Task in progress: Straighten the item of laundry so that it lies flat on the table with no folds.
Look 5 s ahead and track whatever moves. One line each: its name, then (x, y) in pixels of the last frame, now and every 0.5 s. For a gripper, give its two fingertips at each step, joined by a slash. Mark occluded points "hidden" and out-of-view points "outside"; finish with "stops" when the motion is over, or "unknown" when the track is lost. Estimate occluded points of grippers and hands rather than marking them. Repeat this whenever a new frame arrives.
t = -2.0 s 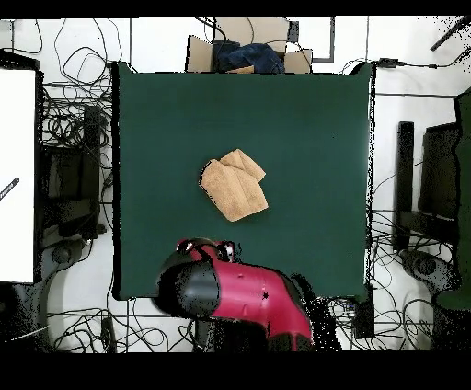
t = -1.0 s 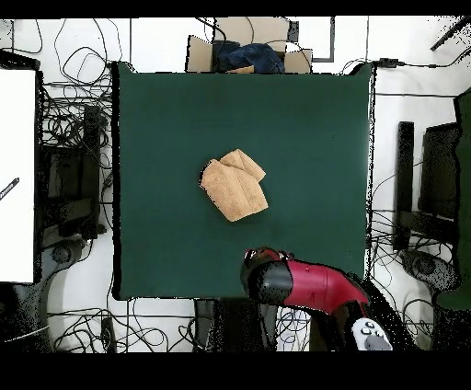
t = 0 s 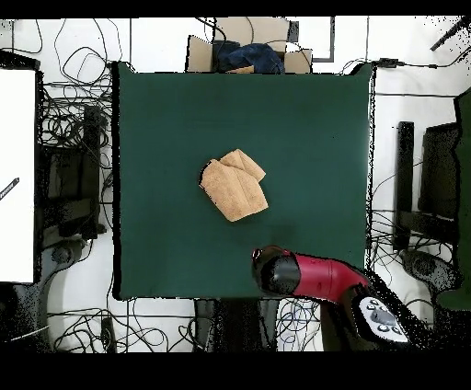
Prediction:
gripper: (265, 255)/(279, 254) (264, 251)/(278, 250) (255, 245)/(269, 243) (244, 233)/(258, 230) (237, 224)/(251, 222) (235, 223)/(249, 220) (236, 223)/(249, 220) (237, 223)/(250, 220) (238, 222)/(252, 220) (245, 206)/(259, 203) (256, 186)/(271, 184)

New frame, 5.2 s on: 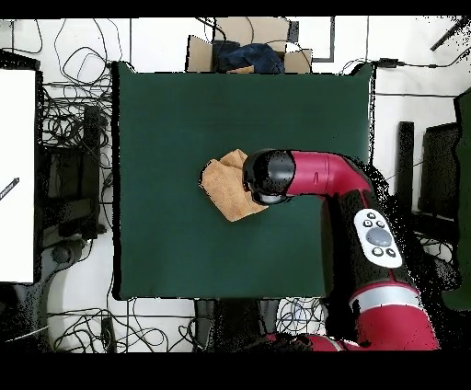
gripper: (256, 183)/(271, 181) (250, 191)/(264, 189) (248, 195)/(261, 194) (248, 196)/(262, 194) (248, 197)/(261, 195) (248, 197)/(261, 195) (248, 194)/(261, 191) (248, 194)/(261, 191) (253, 192)/(254, 192) (253, 192)/(254, 192) (250, 192)/(263, 190)

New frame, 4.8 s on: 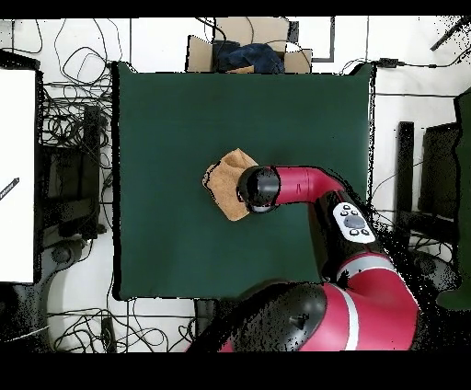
gripper: (253, 192)/(254, 192) (250, 193)/(263, 190) (250, 192)/(263, 190) (250, 192)/(263, 190) (254, 191)/(254, 191) (254, 191)/(254, 191) (254, 191)/(254, 191) (251, 192)/(264, 189) stops

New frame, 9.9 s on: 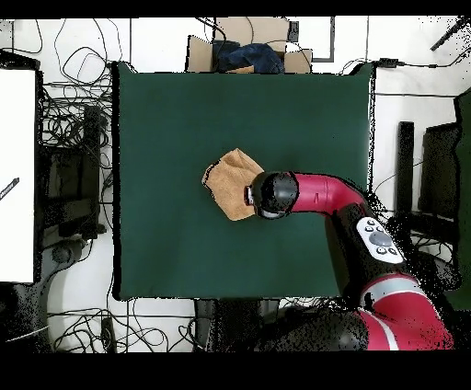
tan towel: (236, 185) (238, 185) (248, 184) (268, 181) (284, 175) (293, 164) (300, 151) (308, 142) (314, 138) (309, 141) (288, 156)
gripper: (259, 196)/(260, 195) (260, 193)/(261, 193) (268, 199)/(270, 199) (291, 198)/(293, 197) (309, 187)/(310, 186) (322, 172)/(324, 172) (329, 159)/(331, 158) (334, 149)/(336, 149) (340, 145)/(342, 144) (330, 148)/(331, 147) (300, 173)/(302, 172)

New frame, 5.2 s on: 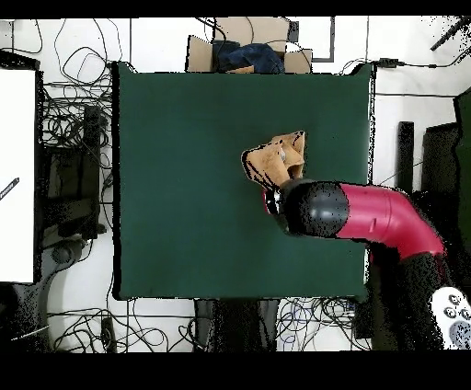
tan towel: (278, 164) (267, 174) (260, 187) (255, 198) (250, 202) (240, 208) stops
gripper: (286, 196)/(287, 195) (260, 205)/(262, 205) (240, 220)/(242, 219) (232, 228)/(234, 228) (224, 232)/(238, 228) (224, 232)/(239, 228) (223, 231)/(237, 228) (224, 235)/(239, 232) (227, 231)/(243, 229) (221, 230)/(237, 227) (238, 248)/(254, 247)

